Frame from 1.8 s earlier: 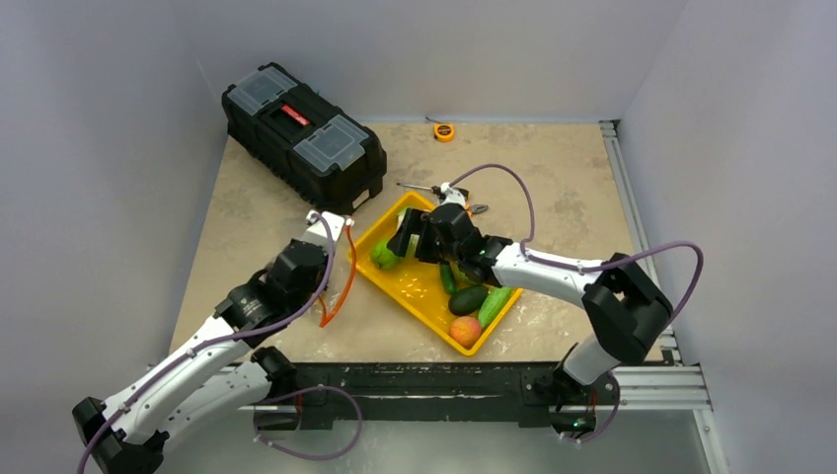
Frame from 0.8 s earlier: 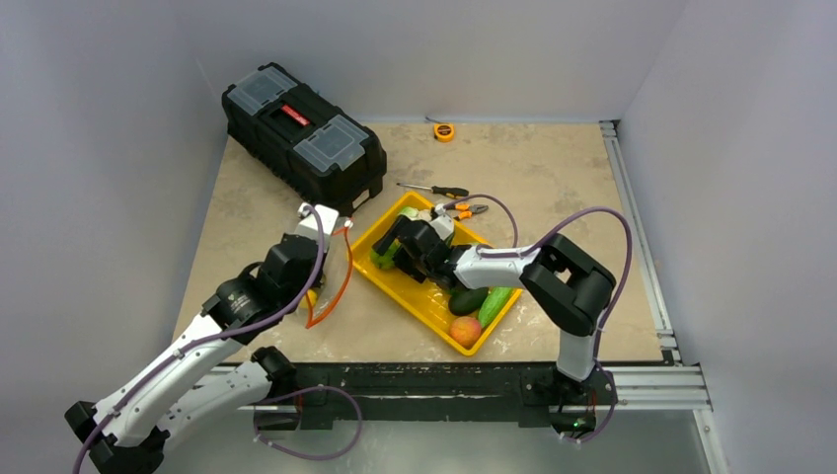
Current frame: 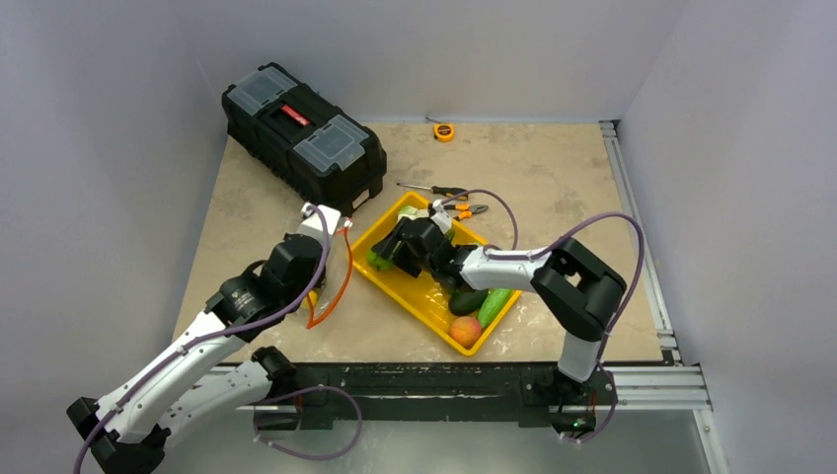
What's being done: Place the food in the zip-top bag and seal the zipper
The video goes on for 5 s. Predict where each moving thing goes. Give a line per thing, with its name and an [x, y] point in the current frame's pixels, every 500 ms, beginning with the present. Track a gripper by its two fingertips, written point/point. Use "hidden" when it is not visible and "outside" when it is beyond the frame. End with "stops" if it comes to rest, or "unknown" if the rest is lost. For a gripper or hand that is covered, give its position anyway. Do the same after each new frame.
round bright green fruit: [381, 257] [399, 253] [364, 285] [349, 268] [335, 250] [327, 254] [325, 269] [322, 282] stops
white cauliflower with green leaves: [418, 225] [418, 234] [426, 242] stops
robot's right gripper: [376, 248]/[393, 259] [394, 248]/[413, 253] [360, 287]/[378, 280] [331, 274]/[351, 266] [322, 257]/[343, 246] [310, 257]/[330, 242] [299, 256]/[331, 232] [335, 267]/[365, 244] [402, 268]/[437, 259] [457, 279]/[488, 290] [453, 288]/[479, 302]

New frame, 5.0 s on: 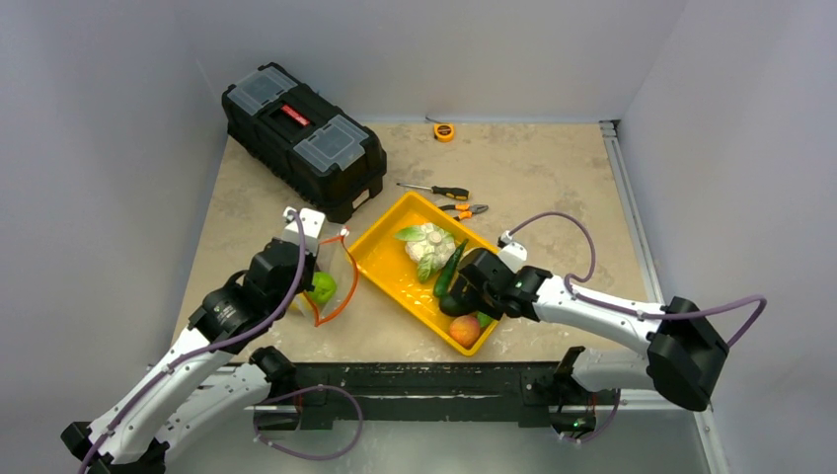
dark green avocado: [458, 302] [459, 304] [446, 290] [433, 277] [373, 250] [326, 278] [321, 281] [312, 280] hidden hidden hidden
robot's right gripper: [453, 290]/[479, 303] [448, 288]/[475, 305] [448, 287]/[461, 294] [439, 267]/[454, 273] [353, 229]/[367, 224] [314, 263]/[330, 253] [313, 268]/[329, 259] [298, 268]/[314, 260] [296, 248]/[312, 243] [298, 265]/[329, 254] [327, 275]/[358, 262]

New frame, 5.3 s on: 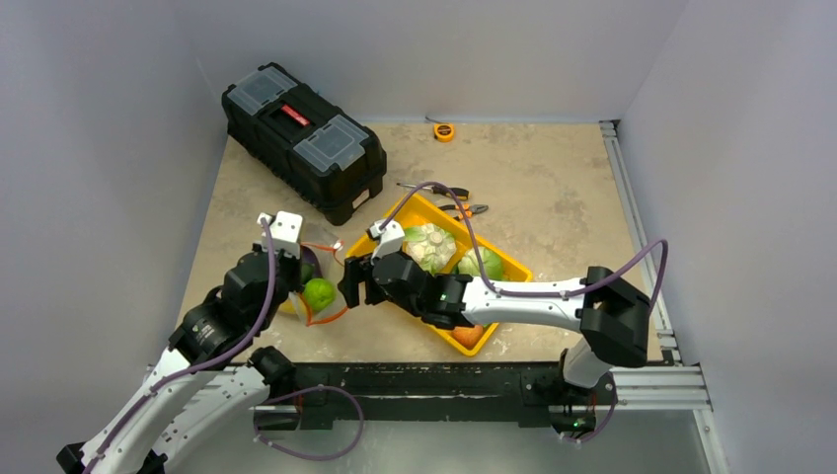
dark green avocado: hidden hidden [301, 278] [299, 286] [301, 297] [298, 304] stops
long yellow fruit: [294, 305] [294, 305] [323, 299] [321, 307] [319, 320] [315, 326] stops
robot's left gripper: [298, 249]/[299, 250] [301, 250]/[302, 251] [289, 241]/[291, 241] [303, 272]/[304, 272] [295, 274]/[297, 274] [280, 265]/[282, 265] [283, 260]/[284, 260] stops
robot's right gripper: [339, 284]/[368, 273] [349, 296]/[352, 294] [317, 265]/[319, 264] [327, 283]/[328, 283] [331, 284]/[333, 283] [338, 275]/[340, 275] [352, 263]/[370, 255] [415, 212]/[453, 215] [406, 244]/[442, 231] [409, 251]/[440, 233] [413, 255]/[440, 235]

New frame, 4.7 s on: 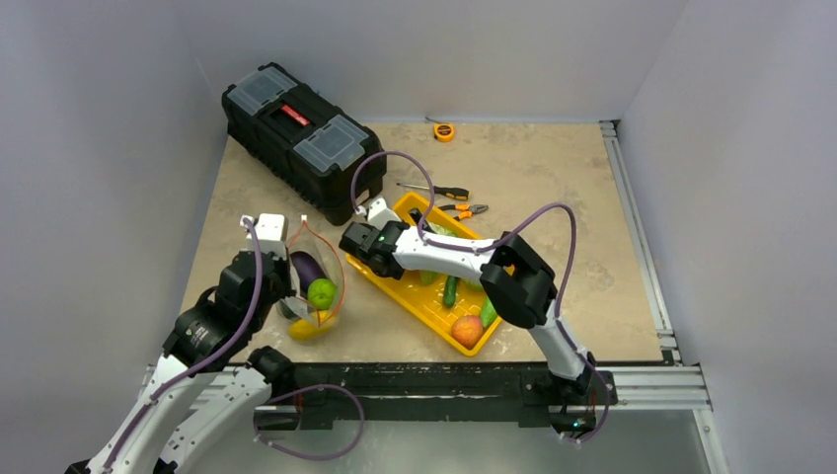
white cauliflower with green leaves: [433, 250] [434, 247] [435, 245] [424, 245] [421, 239] [388, 237] [354, 235] [333, 239] [323, 247] [313, 255] [307, 260]
robot's right gripper: [410, 253]/[440, 235] [415, 254]/[441, 234] [424, 252]/[439, 240] [419, 247]/[425, 243] [406, 235]/[418, 230] [368, 234]/[378, 230] [336, 254]/[345, 248] [325, 245]/[337, 240] [307, 264]/[323, 260] [312, 259]/[330, 255] [297, 269]/[315, 264]

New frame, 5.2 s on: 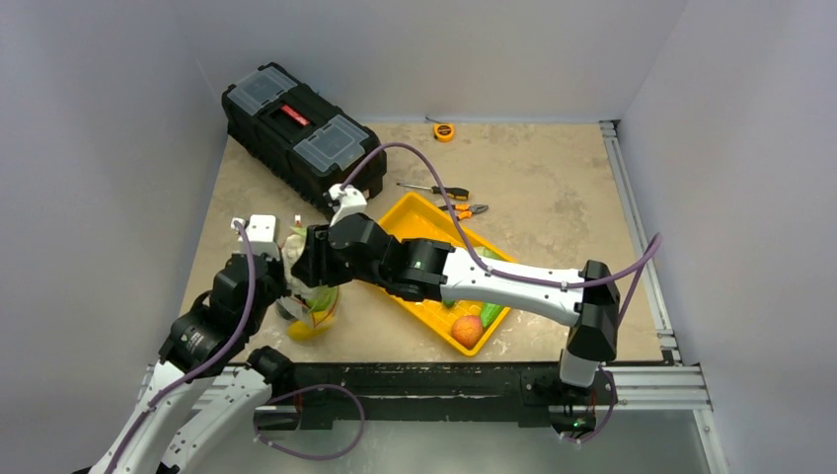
white cauliflower with green leaves: [306, 262] [309, 270] [309, 277] [309, 278] [311, 284] [309, 289] stops
robot's right gripper: [296, 269]/[314, 265] [299, 277]/[317, 272] [290, 278]/[323, 269] [302, 277]/[331, 267] [294, 284]/[332, 270] [304, 279]/[319, 274] [291, 285]/[317, 273] [324, 250]/[361, 234] [344, 267]/[375, 251] [343, 267]/[352, 263] [340, 279]/[370, 261]

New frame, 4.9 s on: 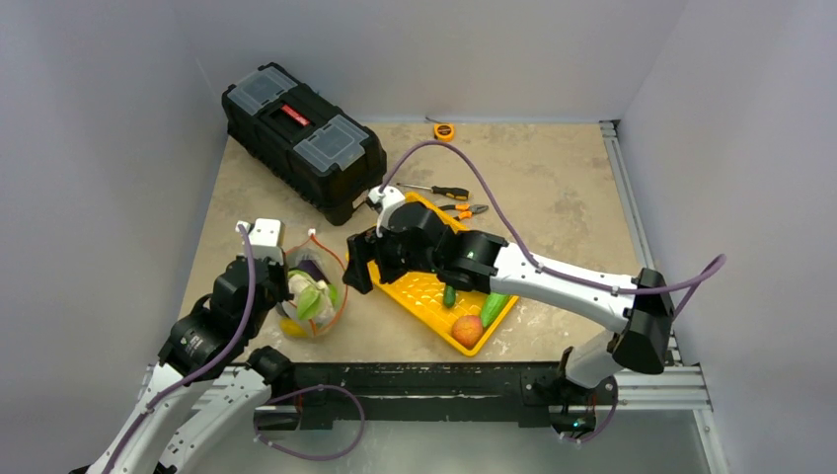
clear zip-top bag with orange zipper: [311, 288] [313, 288] [314, 280] [318, 273] [322, 280] [329, 288] [336, 294] [334, 297] [333, 300] [326, 293] [316, 282]
round bright green fruit: hidden hidden hidden hidden hidden hidden [372, 303] [368, 308] [365, 312] [350, 305] [331, 293]
white cauliflower with green leaves: [309, 296] [310, 296] [309, 289] [312, 280] [318, 281] [323, 285] [328, 289] [327, 289] [326, 289] [324, 283] [322, 274]
purple eggplant: [311, 275] [313, 276] [316, 264] [323, 257] [326, 266] hidden hidden hidden hidden hidden [349, 247]
long yellow fruit: [302, 326] [302, 326] [302, 326] hidden [341, 304] [355, 315] [365, 326] [358, 330] [351, 334] [333, 324] [310, 309]
robot's left gripper: [285, 263]/[287, 263] [287, 263]/[289, 263] [292, 256]/[293, 256] [309, 276]/[311, 276] [297, 279]/[298, 279] [298, 277]/[299, 277] [308, 276]/[311, 275] [306, 266]/[329, 264] [317, 257]/[336, 254] [325, 253]/[327, 253] [336, 249]/[338, 251]
robot's right gripper: [345, 277]/[375, 260] [341, 287]/[355, 279] [328, 281]/[329, 280] [338, 286]/[339, 285] [333, 264]/[335, 263] [327, 278]/[328, 277] [323, 289]/[325, 288] [322, 293]/[324, 292] [319, 300]/[320, 299] [318, 302]/[331, 290] [367, 271]/[385, 245]

